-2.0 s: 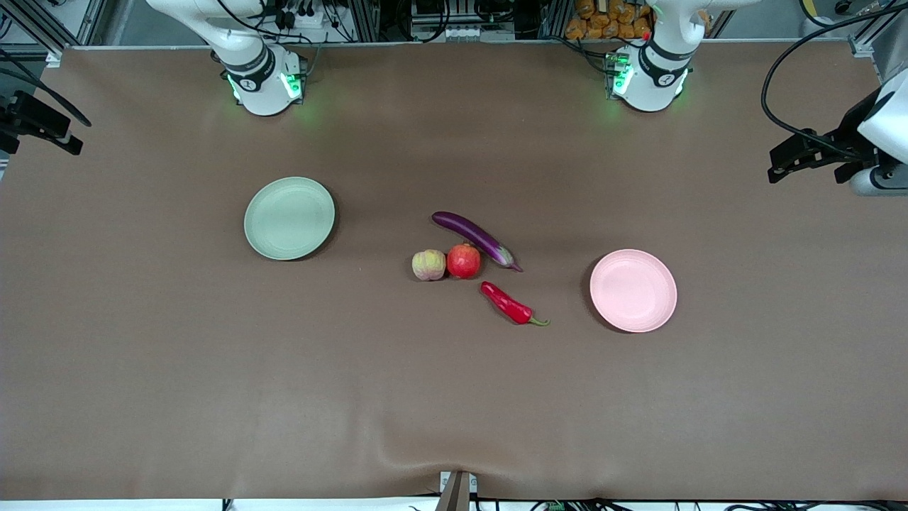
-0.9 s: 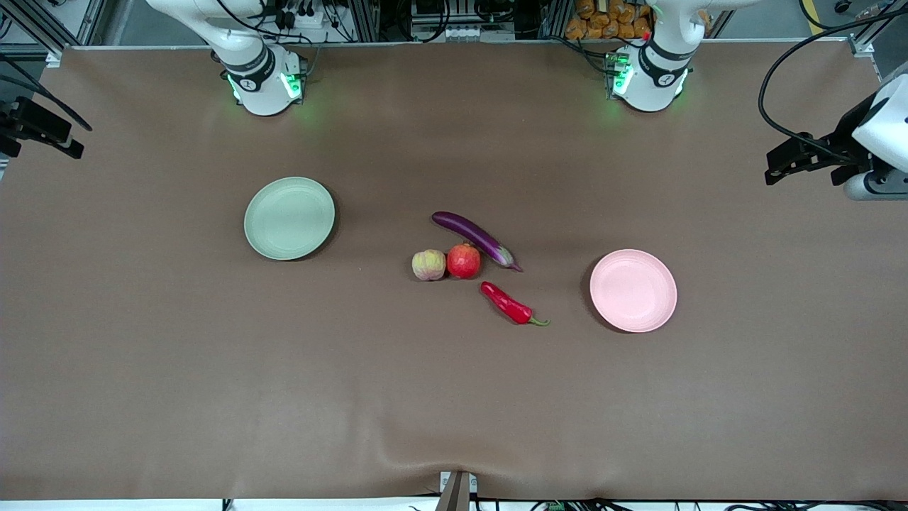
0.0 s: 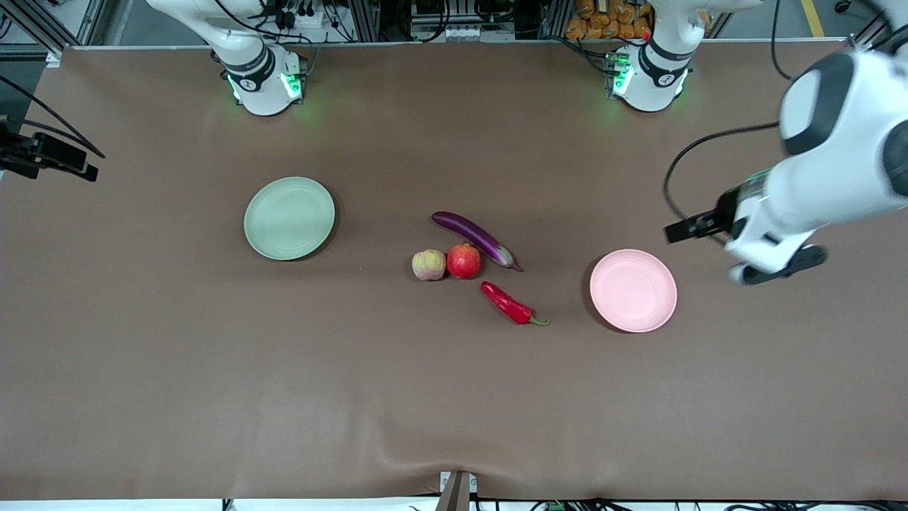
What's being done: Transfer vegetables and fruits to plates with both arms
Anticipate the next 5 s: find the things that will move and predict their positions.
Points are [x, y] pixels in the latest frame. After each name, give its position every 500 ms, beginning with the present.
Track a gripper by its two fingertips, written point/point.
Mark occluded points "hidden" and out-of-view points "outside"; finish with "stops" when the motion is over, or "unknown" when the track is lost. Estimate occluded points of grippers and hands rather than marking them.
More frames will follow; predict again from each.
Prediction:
red chili pepper: [509, 305] [509, 305] [509, 305] [509, 305] [509, 305] [514, 309] [533, 315] [588, 300] [645, 271] [676, 265] [667, 265]
yellow-green peach: [428, 264] [428, 264] [428, 264] [428, 264] [428, 264] [428, 264] [428, 264] [428, 264] [428, 264] [388, 261] [292, 240]
robot's left gripper: [668, 238]/[714, 224] [601, 280]/[644, 263] [538, 302]/[572, 277] [507, 313]/[533, 285] [503, 321]/[525, 293] [505, 320]/[522, 300] [532, 334]/[541, 321] [603, 318]/[613, 304] [654, 293]/[666, 281] [682, 286]/[696, 276] [669, 285]/[683, 276]
robot's right gripper: [41, 174]/[95, 176] [78, 196]/[128, 198] [113, 216]/[159, 217] [170, 223]/[210, 223] [249, 204]/[287, 214] [310, 216]/[343, 235] [386, 238]/[409, 268] [409, 255]/[427, 285] [430, 251]/[446, 279] [388, 254]/[406, 278] [272, 231]/[300, 248]

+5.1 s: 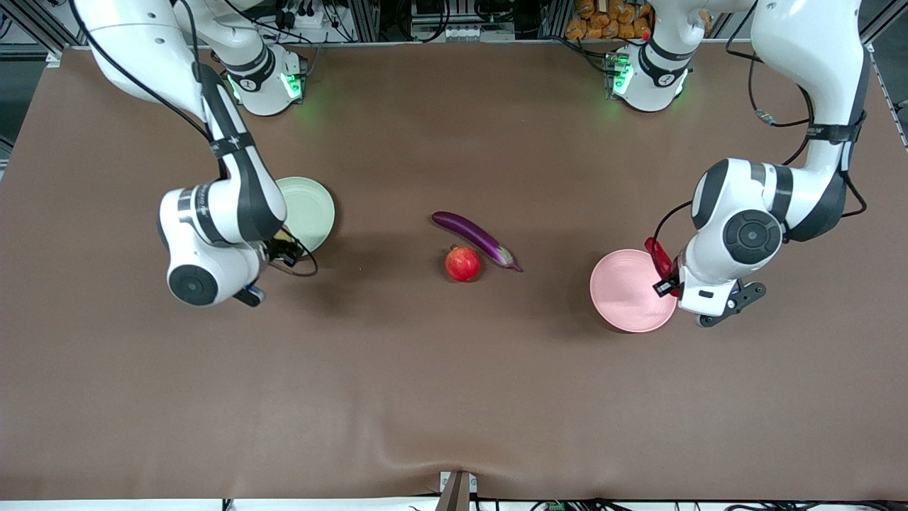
red chili pepper: [665, 265] [654, 267] [643, 268] hidden hidden [640, 290] stops
purple eggplant: [477, 238] [477, 238] [477, 238] [477, 238] [477, 238] [477, 238] [477, 238] [477, 237] [480, 238] [517, 207] [567, 219]
robot's left gripper: [667, 286]/[681, 277] [653, 287]/[668, 279] [646, 286]/[660, 279] [637, 293]/[651, 286] [632, 305]/[662, 286] [544, 288]/[569, 257] [503, 273]/[519, 240] [489, 261]/[503, 232] [497, 255]/[503, 242] [526, 227]/[535, 216] [599, 254]/[612, 245]
robot's right gripper: [267, 225]/[295, 241] [266, 208]/[293, 221] [246, 205]/[281, 222] [214, 203]/[256, 222] [224, 201]/[266, 223] [233, 202]/[276, 223] [247, 204]/[289, 225] [254, 205]/[295, 225] [269, 202]/[309, 223] [368, 223]/[397, 252] [437, 255]/[457, 286]

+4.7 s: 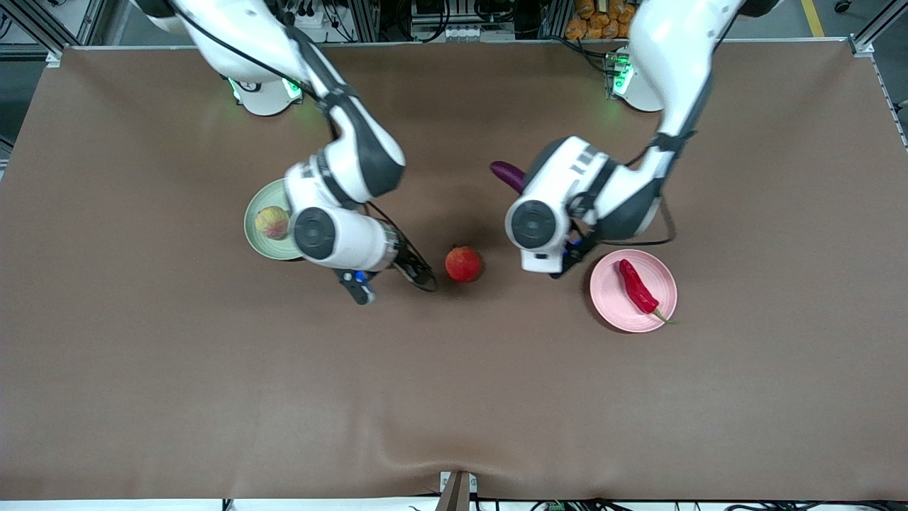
purple eggplant: [533, 192] [588, 236] [633, 276] [627, 283] stops
red pomegranate: [463, 263] [463, 263] [465, 265] [438, 261] [356, 236] [308, 219] [296, 217] [300, 227] stops
robot's left gripper: [547, 225]/[558, 215] [622, 273]/[636, 264] [645, 313]/[659, 305] [634, 318]/[647, 311] [628, 319]/[644, 311] [619, 326]/[654, 308] [623, 333]/[659, 314] [649, 332]/[690, 309] [693, 280]/[745, 265] [770, 213]/[832, 209] [788, 164]/[855, 163]
robot's right gripper: [403, 239]/[428, 270] [448, 255]/[467, 285] [459, 253]/[477, 280] [446, 258]/[463, 284] [324, 229]/[354, 250] [292, 204]/[322, 220] [276, 209]/[305, 223] [274, 214]/[309, 229] [223, 245]/[266, 261] [195, 249]/[241, 263] [138, 212]/[191, 223]

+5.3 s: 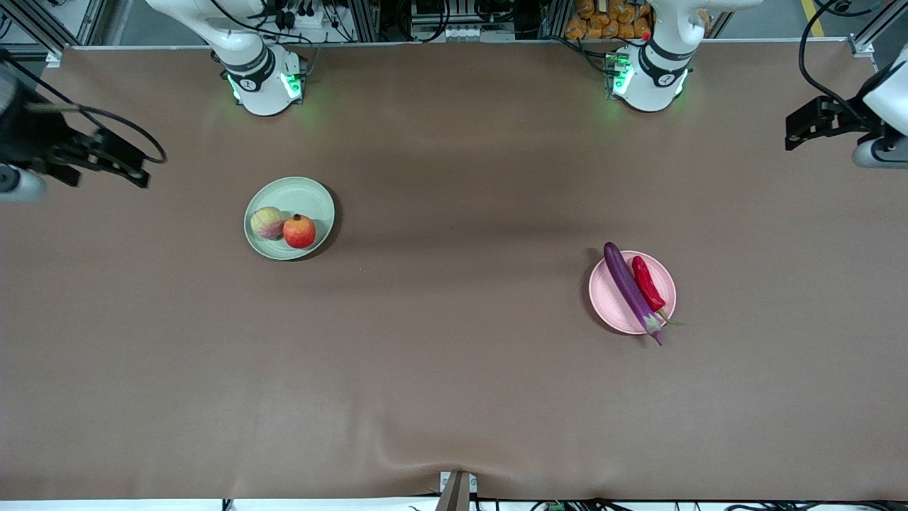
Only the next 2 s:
robot's right gripper: [82, 181]/[145, 181] [86, 171]/[148, 171] [50, 168]/[112, 169] [39, 165]/[101, 168] [27, 163]/[89, 168]

